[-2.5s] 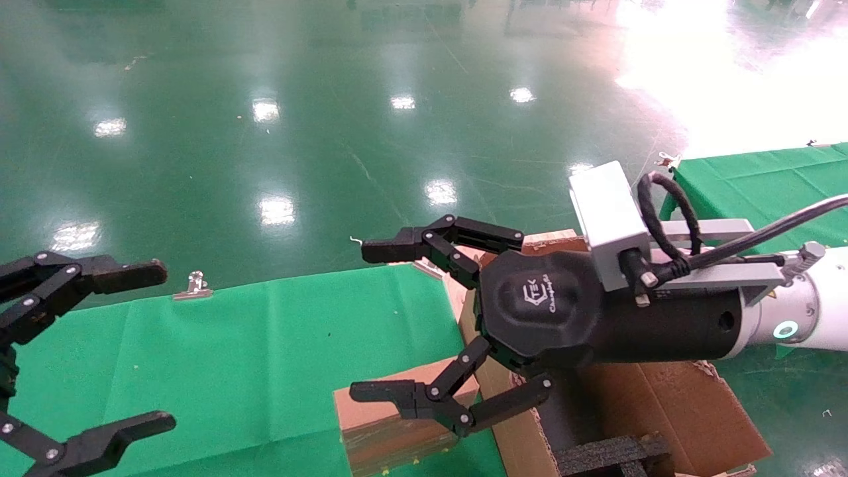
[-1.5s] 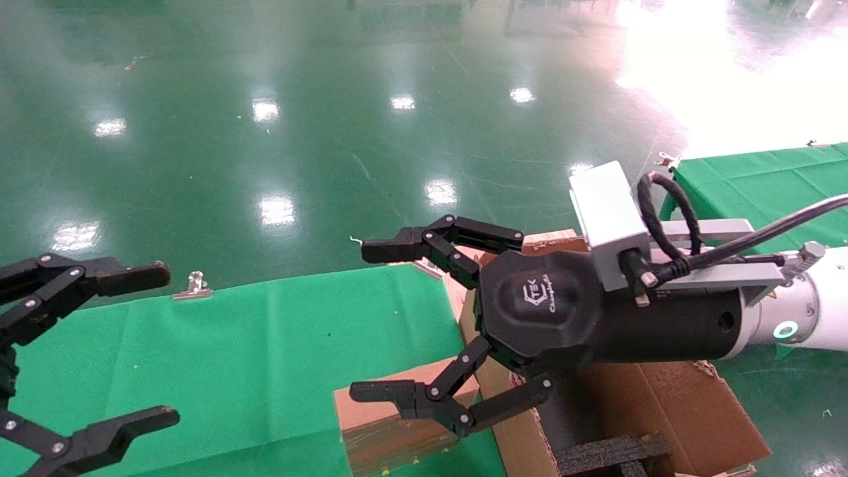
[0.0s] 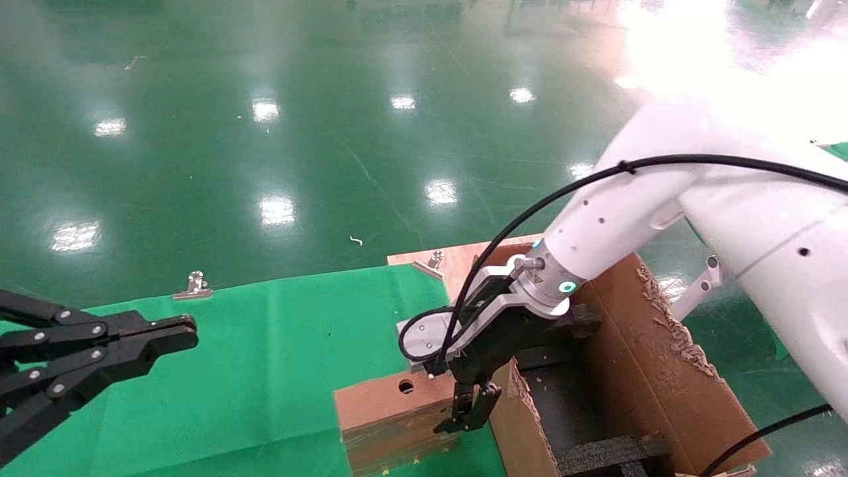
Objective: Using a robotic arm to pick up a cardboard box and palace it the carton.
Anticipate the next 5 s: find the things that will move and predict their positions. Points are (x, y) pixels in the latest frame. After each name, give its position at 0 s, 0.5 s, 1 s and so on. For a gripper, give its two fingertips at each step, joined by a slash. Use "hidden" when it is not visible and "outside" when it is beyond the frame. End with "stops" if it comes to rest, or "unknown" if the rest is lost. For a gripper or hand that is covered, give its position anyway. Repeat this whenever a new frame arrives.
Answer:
small cardboard box: (404, 416) (404, 416) (404, 417) (404, 406) (400, 328) (473, 228) (626, 264) (656, 315) (648, 314) (652, 326) (657, 338)
robot's left gripper: (95, 369)/(94, 357) (94, 371)/(93, 354) (88, 397)/(86, 334) (68, 433)/(66, 312) (56, 449)/(56, 305) stops
robot's right gripper: (434, 423)/(412, 364) (441, 423)/(416, 367) (434, 420)/(415, 375) (425, 407)/(415, 383) (420, 297)/(415, 278) (510, 215)/(507, 195) (657, 269)/(658, 251) (682, 310)/(685, 292) (679, 310)/(687, 298) (678, 339)/(690, 332) (681, 338)/(693, 332)

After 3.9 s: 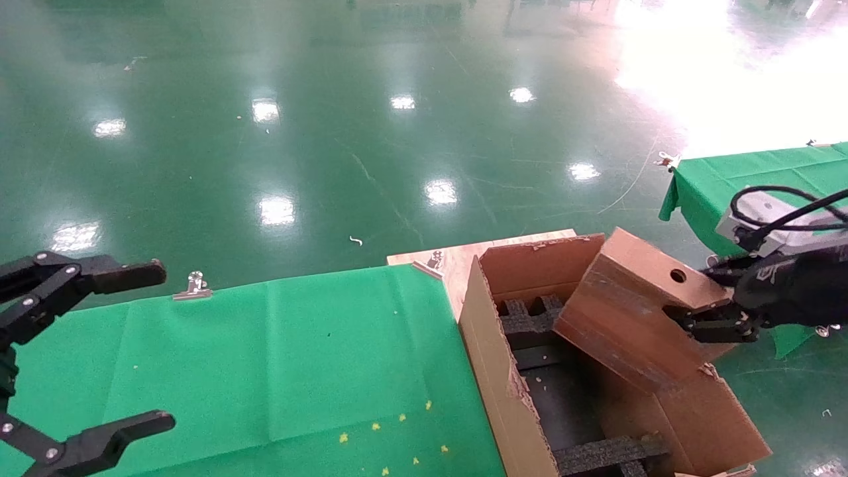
small cardboard box: (647, 311) (651, 324) (656, 336) (660, 346) (659, 350) (648, 337) (653, 337) (644, 350) (636, 363) (630, 374) (628, 382)
robot's right gripper: (679, 306)/(687, 293) (678, 335)/(689, 328) (681, 339)/(693, 333) (678, 334)/(691, 330) (670, 333)/(683, 330) (659, 324)/(669, 321) (662, 325)/(673, 322) (646, 333)/(656, 329) (633, 350)/(643, 346) (627, 374)/(636, 371) (626, 389)/(635, 386)

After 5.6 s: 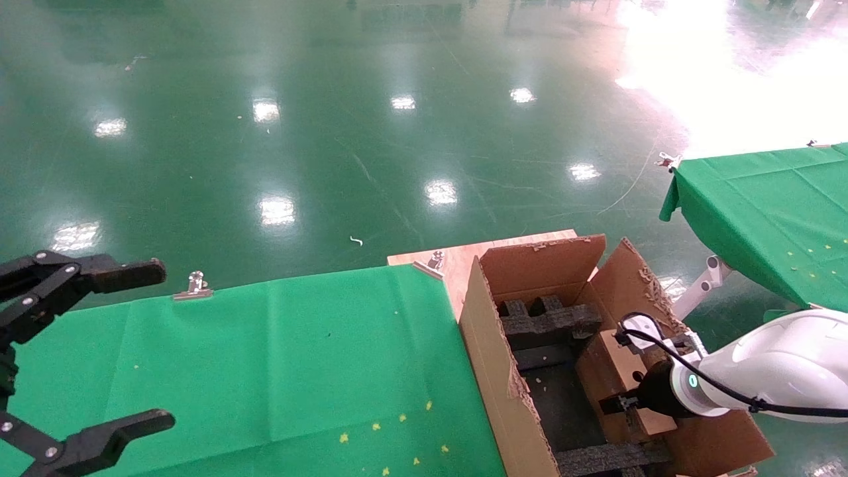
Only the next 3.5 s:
small cardboard box: (625, 390) (619, 383) (608, 375) (605, 380) (602, 384) stops
robot's right gripper: (622, 400)/(631, 397) (622, 393)/(637, 388) (614, 368)/(644, 358) (538, 274)/(578, 263) (483, 241)/(524, 230) (443, 268)/(481, 247) (396, 302)/(428, 262) (363, 335)/(384, 270)

